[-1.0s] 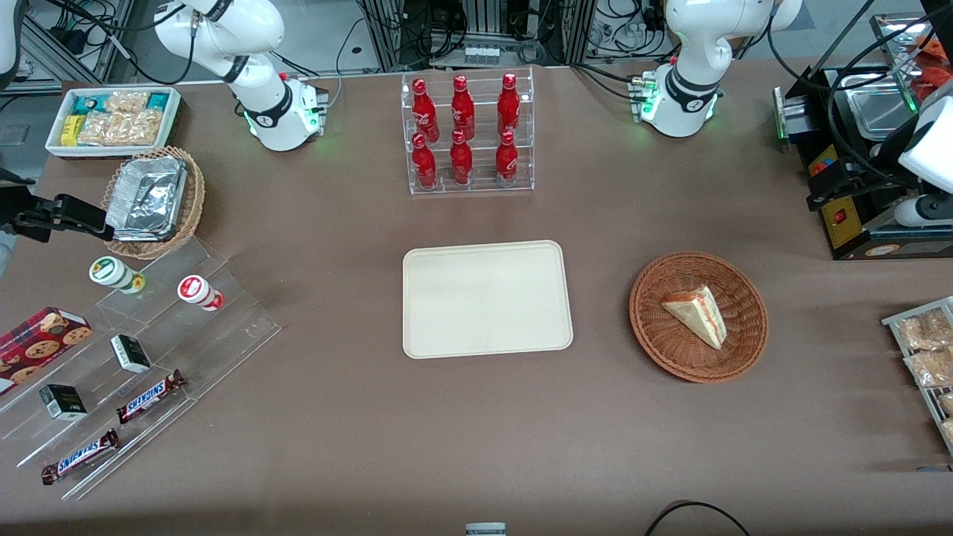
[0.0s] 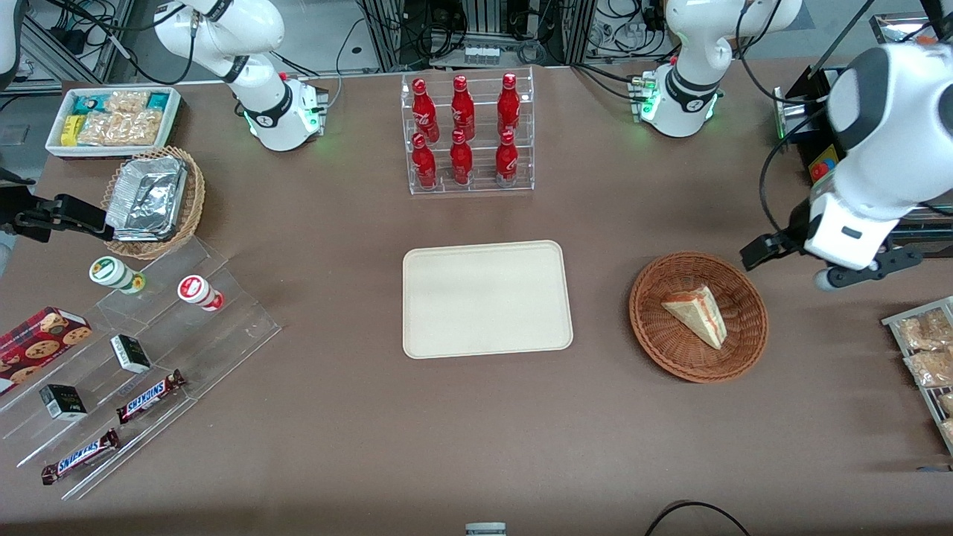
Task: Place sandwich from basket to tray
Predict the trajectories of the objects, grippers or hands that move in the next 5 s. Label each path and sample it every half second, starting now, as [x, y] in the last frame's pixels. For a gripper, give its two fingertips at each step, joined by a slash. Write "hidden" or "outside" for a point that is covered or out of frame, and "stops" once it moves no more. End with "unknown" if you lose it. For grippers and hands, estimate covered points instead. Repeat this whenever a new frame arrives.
triangular sandwich: [698, 316] [698, 316] [698, 316] [698, 316] [698, 316] [699, 317] [705, 314] [677, 307] [582, 301] [513, 305] [487, 302]
gripper: [748, 266]/[797, 250] [722, 291]/[755, 266] [709, 301]/[737, 275] [694, 309]/[720, 283] [689, 311]/[714, 285] [690, 310]/[705, 295] [701, 303]/[708, 297] [688, 292]/[693, 287] [574, 273]/[581, 270] [510, 280]/[517, 279] [485, 280]/[491, 279]

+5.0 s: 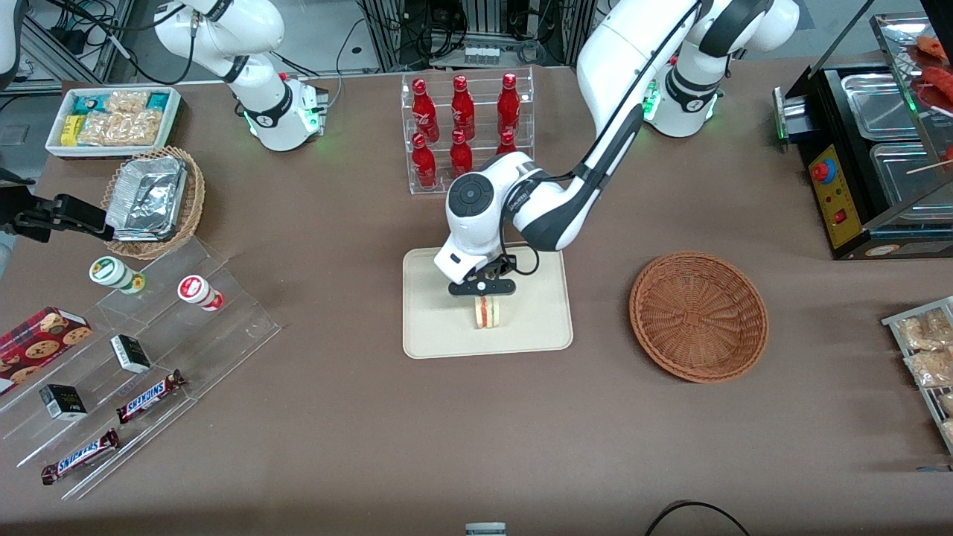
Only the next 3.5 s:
gripper: [484, 279]/[490, 279] [480, 274]/[486, 273] [469, 278]/[495, 275] [511, 270]/[559, 256] [633, 243]/[688, 227] [724, 213]/[785, 201] [795, 190]/[858, 184] [779, 184]/[842, 183]

